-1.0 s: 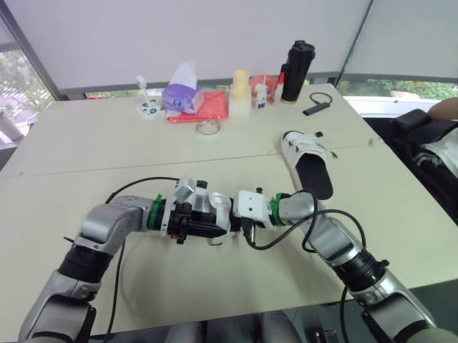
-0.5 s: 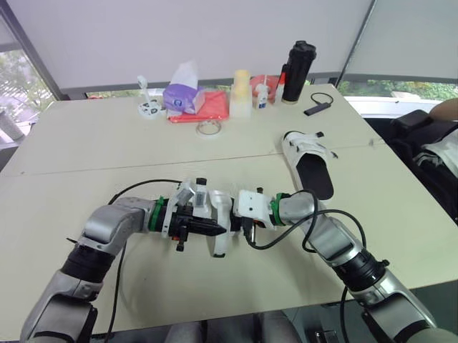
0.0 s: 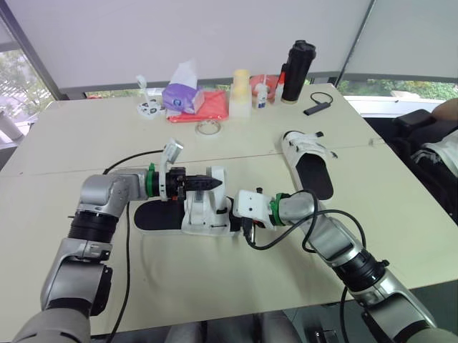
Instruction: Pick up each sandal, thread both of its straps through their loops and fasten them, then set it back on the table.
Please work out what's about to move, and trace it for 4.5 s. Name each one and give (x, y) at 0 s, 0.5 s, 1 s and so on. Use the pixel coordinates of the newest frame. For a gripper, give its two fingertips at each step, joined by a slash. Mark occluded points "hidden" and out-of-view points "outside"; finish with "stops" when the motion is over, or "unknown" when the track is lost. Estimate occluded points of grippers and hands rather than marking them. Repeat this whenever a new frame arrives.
left gripper: (222, 183)/(222, 182) (224, 195)/(224, 194) (226, 191)/(226, 190) (225, 192)/(225, 190) (223, 195)/(223, 194) (220, 197)/(220, 195) stops

